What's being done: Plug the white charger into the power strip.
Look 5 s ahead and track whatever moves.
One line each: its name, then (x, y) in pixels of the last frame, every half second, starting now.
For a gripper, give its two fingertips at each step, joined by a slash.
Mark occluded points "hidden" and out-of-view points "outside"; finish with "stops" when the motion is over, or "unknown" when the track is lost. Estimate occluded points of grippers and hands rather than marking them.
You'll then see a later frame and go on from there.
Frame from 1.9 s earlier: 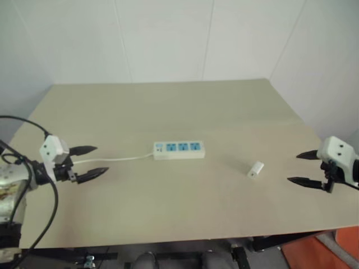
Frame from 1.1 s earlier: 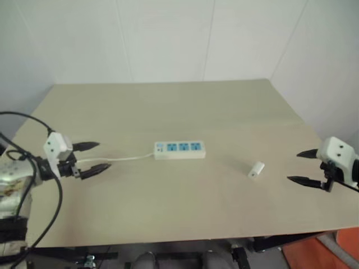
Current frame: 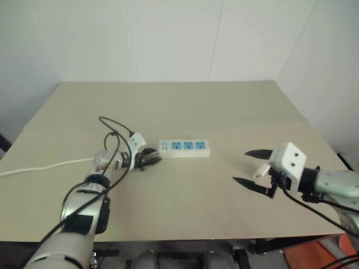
white power strip with blue sockets: (185, 149) (188, 145) (182, 155) (180, 164) stops
left gripper: (157, 150)/(162, 159) (164, 154)/(167, 157) (161, 167)/(164, 171) (159, 180)/(165, 187) (154, 166)/(165, 181) (150, 160)/(165, 176) (153, 162)/(166, 179) (157, 160)/(170, 178) (158, 161)/(171, 178) (159, 163)/(171, 179) (161, 166)/(173, 180)
right gripper: (245, 154)/(232, 178) (235, 154)/(224, 177) (229, 154)/(220, 176) (227, 154)/(218, 176) (226, 154)/(217, 175) (220, 150)/(212, 173) (221, 150)/(212, 173) (224, 149)/(214, 172) (227, 148)/(216, 169) stops

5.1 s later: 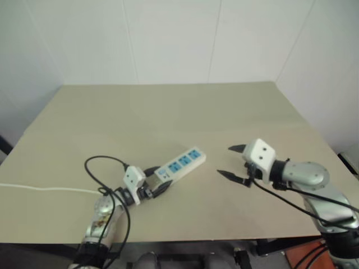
white power strip with blue sockets: (181, 167) (182, 168) (188, 187) (190, 184) (190, 184) (190, 184) (188, 184) (186, 184) (186, 184) (188, 187) (189, 187)
white charger: hidden hidden hidden (261, 171) (260, 171) (260, 172) (258, 172) (255, 171) (254, 170) (223, 144) (199, 162)
left gripper: (162, 166)/(173, 180) (162, 167)/(173, 182) (166, 178)/(170, 198) (169, 175)/(172, 196) (169, 175)/(172, 195) (168, 175)/(171, 195) (166, 176)/(170, 196) (164, 177)/(169, 197) (164, 177)/(169, 197) (168, 177)/(170, 198) (168, 177)/(170, 197)
right gripper: (228, 149)/(217, 170) (228, 149)/(217, 170) (229, 148)/(219, 170) (245, 149)/(247, 171) (254, 156)/(271, 172) (253, 165)/(271, 175) (247, 169)/(264, 178) (246, 174)/(261, 180) (246, 173)/(256, 178) (215, 137)/(214, 149) (192, 154)/(190, 164)

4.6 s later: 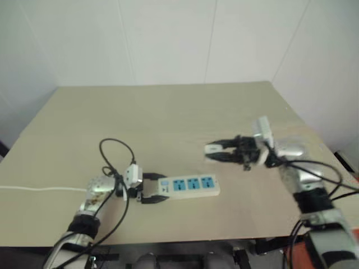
white charger: (214, 151) (195, 164) (179, 173) (179, 173) (179, 174) (179, 174) (179, 177) (179, 180) (179, 180) stops
left gripper: (168, 177)/(169, 197) (168, 177)/(170, 197) (169, 177)/(171, 197) (169, 177)/(170, 197) (168, 177)/(170, 197) (168, 177)/(170, 197) (167, 178)/(169, 198) (167, 179)/(169, 199) (166, 180)/(169, 200) (165, 180)/(168, 202) (152, 177)/(153, 203)
right gripper: (206, 145)/(205, 155) (188, 157)/(187, 167) (174, 165)/(172, 175) (174, 166)/(172, 175) (174, 166)/(172, 175) (174, 166)/(172, 176) (174, 169)/(172, 178) (175, 171)/(173, 183) (175, 172)/(176, 190) (180, 171)/(184, 195) (211, 165)/(214, 189)

